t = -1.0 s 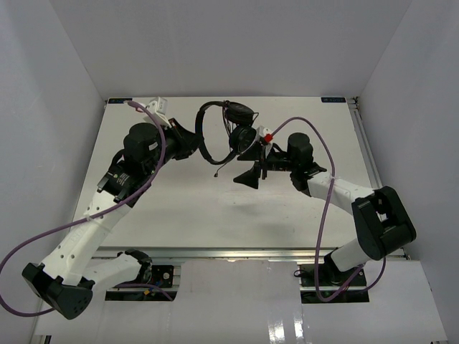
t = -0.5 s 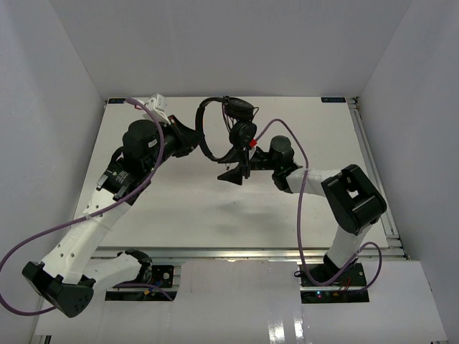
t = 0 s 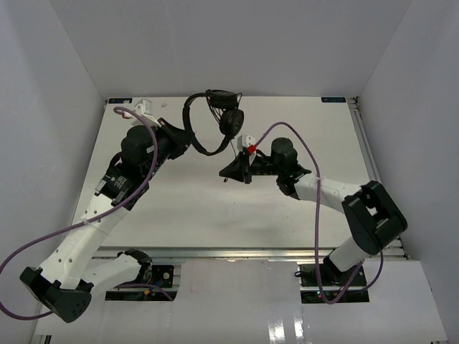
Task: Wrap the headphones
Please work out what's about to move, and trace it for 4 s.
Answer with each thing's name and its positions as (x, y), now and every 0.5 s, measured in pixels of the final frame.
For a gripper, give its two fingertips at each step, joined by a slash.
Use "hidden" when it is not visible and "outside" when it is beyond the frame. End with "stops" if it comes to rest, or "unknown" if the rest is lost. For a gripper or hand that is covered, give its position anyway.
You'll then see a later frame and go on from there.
black wired headphones: (214, 122) (216, 149) (220, 176) (228, 191) (231, 195) (228, 189) (218, 174) stops
robot's left gripper: (192, 133)/(193, 132) (186, 151)/(186, 150) (194, 181)/(194, 181) (208, 193)/(209, 193) (210, 193)/(210, 193) (205, 189)/(205, 189) (194, 178)/(195, 178) (186, 173)/(203, 170) (178, 170)/(197, 175)
robot's right gripper: (218, 174)/(218, 173) (226, 197)/(226, 196) (250, 172)/(250, 172) (239, 169)/(239, 169) (242, 169)/(242, 165) (252, 167)/(253, 153) (266, 173)/(278, 151) (277, 180)/(292, 162) (292, 174)/(313, 163)

